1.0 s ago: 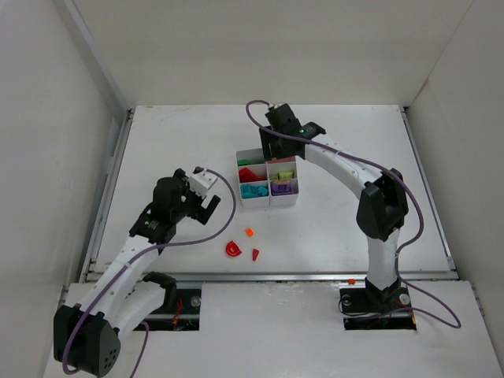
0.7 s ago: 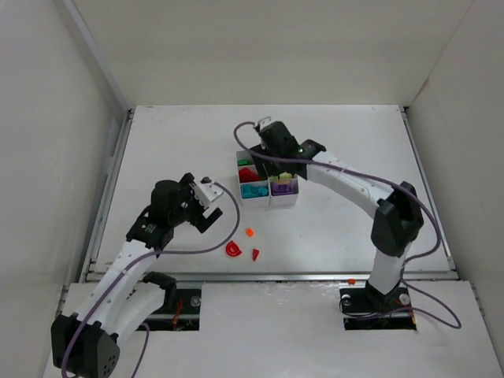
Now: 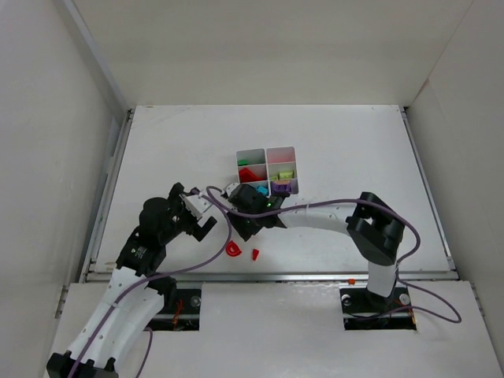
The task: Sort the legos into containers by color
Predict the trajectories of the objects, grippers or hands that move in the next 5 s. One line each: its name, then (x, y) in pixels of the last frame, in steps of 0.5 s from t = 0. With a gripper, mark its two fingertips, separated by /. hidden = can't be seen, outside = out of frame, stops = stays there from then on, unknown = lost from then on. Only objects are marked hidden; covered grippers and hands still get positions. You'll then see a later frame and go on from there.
robot's left gripper: (191, 195)/(213, 218) (190, 194)/(212, 217) (189, 193)/(212, 215) (204, 186)/(221, 213) (219, 219)/(216, 249) (228, 221)/(216, 249) (243, 235)/(224, 255) (242, 241)/(232, 253) (240, 238)/(234, 247) (253, 174)/(255, 185) (253, 168)/(256, 178)
robot's right gripper: (241, 234)/(251, 224) (247, 231)/(250, 228) (248, 209)/(251, 207) (282, 144)/(285, 143) (273, 152)/(284, 151) (271, 153)/(285, 151) (283, 161)/(297, 159) (285, 164)/(300, 162) (286, 166)/(301, 164) (300, 158)/(315, 158) (302, 163)/(317, 163)

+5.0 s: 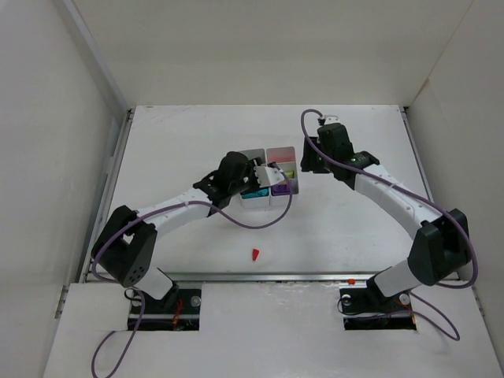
small red wedge lego: (255, 254) (255, 254) (255, 254) (255, 254) (255, 254) (255, 252) (248, 235) hidden hidden hidden hidden
robot's left gripper: (253, 168)/(256, 178) (255, 165)/(258, 176) (253, 164)/(259, 182) (208, 157)/(227, 168) (177, 186)/(200, 189) (174, 187)/(197, 187) (172, 187)/(196, 187) (165, 188)/(189, 187) (162, 188)/(185, 187) (162, 188)/(186, 187) (159, 180)/(188, 180)
robot's right gripper: (302, 163)/(317, 163) (303, 164)/(318, 164) (304, 163)/(319, 163) (273, 201)/(290, 195) (252, 248)/(269, 241) (250, 255)/(263, 250) (251, 237)/(255, 236) (249, 160)/(254, 159) (258, 165)/(262, 165) (252, 170)/(271, 166) (366, 111)/(394, 120)

